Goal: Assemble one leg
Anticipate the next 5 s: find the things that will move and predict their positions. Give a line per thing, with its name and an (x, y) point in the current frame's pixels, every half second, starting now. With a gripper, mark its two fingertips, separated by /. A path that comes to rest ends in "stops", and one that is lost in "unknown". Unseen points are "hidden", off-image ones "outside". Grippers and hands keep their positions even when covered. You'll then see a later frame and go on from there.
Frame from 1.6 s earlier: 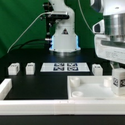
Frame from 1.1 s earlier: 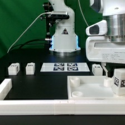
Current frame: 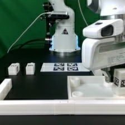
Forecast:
gripper: (112, 82)/outside (115, 81)/(124, 79) (114, 80)/outside (115, 80)/outside (116, 79)/outside (112, 78)/outside (109, 80)/outside (110, 82)/outside (111, 82)/outside (115, 81)/(124, 79) (114, 80)/outside

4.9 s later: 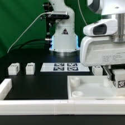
gripper: (114, 81)/(124, 80) (114, 79)/outside (118, 79)/outside (116, 77)/outside (112, 78)/outside (109, 81)/outside (109, 83)/outside (115, 82)/outside (115, 82)/outside (115, 80)/outside (119, 79)/outside

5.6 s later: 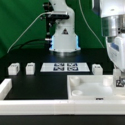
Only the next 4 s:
white table leg with markers: (120, 82) (120, 82) (120, 82) (120, 82) (120, 82) (118, 82) (113, 82) (111, 82) (110, 82)
white square tabletop: (97, 88) (97, 88) (97, 88) (97, 88) (97, 88) (96, 88) (92, 87) (91, 87) (91, 87)
gripper: (120, 79)/(124, 83) (114, 78)/outside (108, 80)/outside (107, 82)/outside (108, 82)/outside (114, 81)/outside (108, 81)/(120, 82) (101, 81)/(120, 83) (99, 80)/(123, 83)

